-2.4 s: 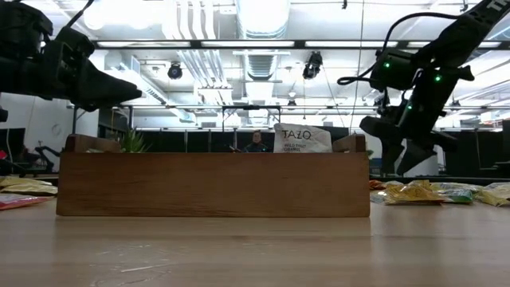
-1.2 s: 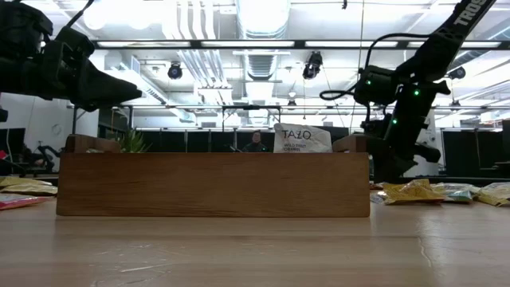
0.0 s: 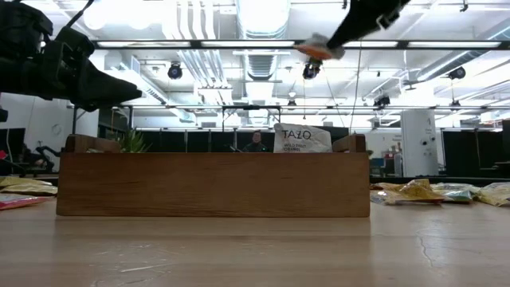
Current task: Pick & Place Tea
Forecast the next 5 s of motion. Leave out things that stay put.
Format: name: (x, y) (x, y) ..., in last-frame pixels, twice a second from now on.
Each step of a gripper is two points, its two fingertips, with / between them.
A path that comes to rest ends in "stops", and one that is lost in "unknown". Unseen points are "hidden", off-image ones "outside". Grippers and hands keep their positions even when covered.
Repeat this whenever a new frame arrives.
white and orange tea bag: (319, 48) (315, 55) (312, 62) (312, 90) (312, 124) (313, 146) (313, 153) (314, 159) stops
wooden box: (214, 180) (214, 180) (214, 180) (217, 180) (221, 180) stops
robot's right gripper: (328, 47)/(328, 47) (328, 38)/(328, 38) (319, 44)/(319, 43) (315, 88)/(315, 88) (319, 108)/(319, 107) (316, 105)/(311, 88) (321, 34)/(321, 24) (383, 40)/(390, 38) (453, 103)/(469, 102) (486, 145)/(508, 146) outside

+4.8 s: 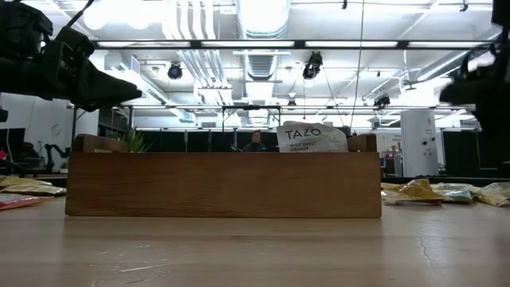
white and orange tea bag: hidden hidden hidden (448, 147) (416, 127) (353, 96) (300, 75) (260, 48) (250, 1) hidden (248, 14)
yellow tea bag: (496, 194) (498, 193) (497, 191) (485, 181) (482, 189) stops
robot's right gripper: (501, 171)/outside outside outside (470, 159)/(471, 160) (424, 127)/(425, 127) (362, 100)/(363, 100) (284, 65)/(286, 66) (263, 59)/(264, 59) outside outside (259, 25)/(260, 25)

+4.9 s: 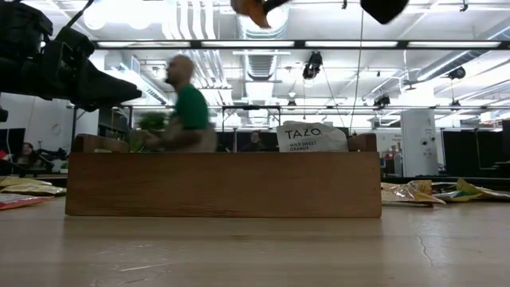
white and orange tea bag: (247, 6) (252, 42) (266, 72) (277, 74) (273, 64) (271, 63) hidden hidden hidden hidden hidden
robot's right gripper: (258, 17)/(259, 18) (264, 49)/(265, 50) (284, 88)/(285, 89) (288, 76)/(288, 76) (287, 67)/(288, 67) (283, 69)/(284, 70) (270, 26)/(271, 26) outside outside outside outside

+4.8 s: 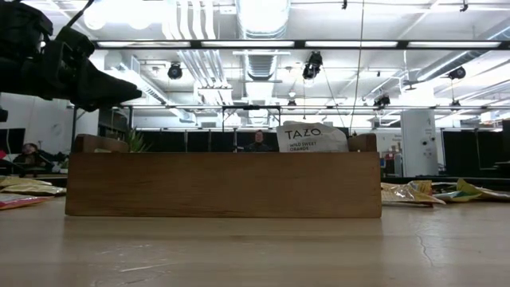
white and orange tea bag: hidden (339, 5) (462, 18) hidden hidden hidden hidden hidden hidden hidden hidden
robot's right gripper: outside (351, 13)/(351, 13) outside outside outside outside outside outside outside outside outside

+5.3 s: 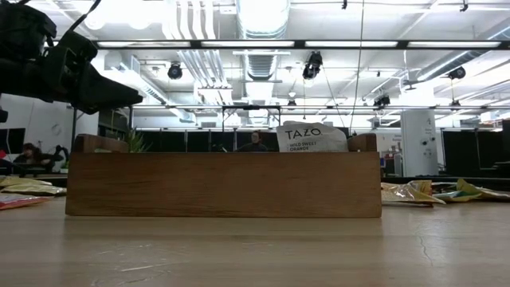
white and orange tea bag: hidden hidden hidden hidden hidden hidden hidden (282, 31) (259, 80) (241, 37) hidden
robot's right gripper: outside outside outside outside outside outside outside (284, 23)/(285, 24) (276, 85)/(277, 85) (258, 30)/(258, 31) outside

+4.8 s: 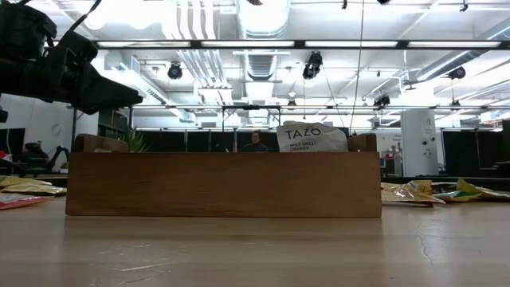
white and orange tea bag: hidden hidden hidden hidden hidden (281, 21) (309, 100) (309, 126) (305, 136) stops
robot's right gripper: outside outside outside outside outside (293, 37)/(294, 38) (320, 106)/(321, 106) (312, 108)/(329, 113) (302, 79)/(335, 90) (333, 102)/(342, 103) (321, 138)/(321, 138)

